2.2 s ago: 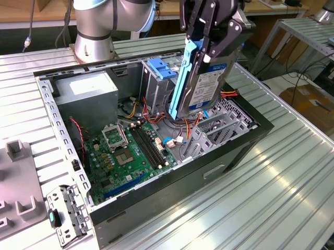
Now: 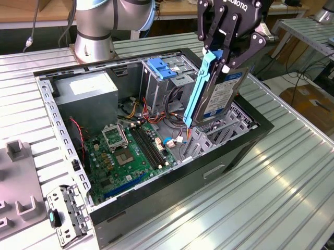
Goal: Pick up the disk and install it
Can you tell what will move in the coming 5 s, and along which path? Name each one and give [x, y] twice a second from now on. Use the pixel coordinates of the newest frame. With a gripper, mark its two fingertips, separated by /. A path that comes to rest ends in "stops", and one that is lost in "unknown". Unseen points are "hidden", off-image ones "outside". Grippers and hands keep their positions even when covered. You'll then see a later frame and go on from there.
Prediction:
hard disk in blue caddy: [217, 89] [224, 91] [228, 92] [230, 94] [228, 96] [227, 97] stops
gripper: [208, 71]/[218, 81] [214, 73]/[224, 83] [225, 74]/[235, 83] [225, 76]/[235, 85] [224, 78]/[234, 86] [223, 80]/[233, 88] stops

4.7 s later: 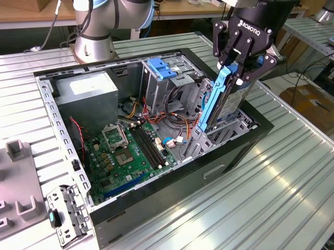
hard disk in blue caddy: [226, 98] [226, 98] [226, 98] [226, 98] [226, 98] [224, 103] [214, 125] [210, 134] stops
gripper: [222, 82]/[232, 90] [222, 82]/[232, 90] [222, 82]/[232, 91] [222, 82]/[231, 91] [222, 82]/[231, 91] [222, 82]/[231, 91] [220, 83]/[232, 93] [217, 89]/[228, 99] [218, 97]/[222, 100] [218, 103]/[218, 103] [216, 106]/[216, 106]

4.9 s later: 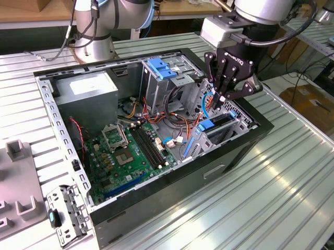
gripper: [216, 106]/[217, 106] [214, 109]/[215, 109] [214, 109]/[215, 109] [214, 109]/[215, 109] [218, 108]/[218, 108] [230, 103]/[230, 104] [235, 101]/[236, 101] [238, 97]/[238, 97] [241, 95]/[241, 95] [244, 93]/[244, 93] [245, 91]/[245, 91]

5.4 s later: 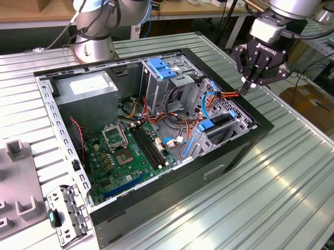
gripper: [245, 91]/[245, 91] [245, 91]/[245, 91] [246, 90]/[247, 90] [246, 89]/[250, 90] [244, 89]/[250, 91] [239, 88]/[251, 92] [238, 88]/[249, 91] [235, 89]/[247, 91] [234, 90]/[245, 92] [235, 91]/[243, 92] [239, 89]/[242, 90]

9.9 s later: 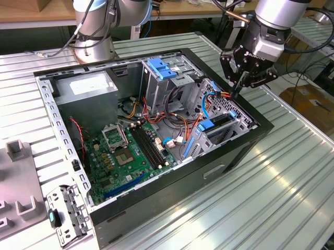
gripper: [232, 93]/[235, 94] [232, 93]/[235, 94] [232, 93]/[235, 94] [232, 93]/[235, 94] [232, 93]/[235, 94] [231, 94]/[233, 95] [230, 94]/[232, 96] [230, 95]/[232, 96] [230, 95]/[232, 97] [230, 96]/[232, 97] [228, 97]/[230, 99]

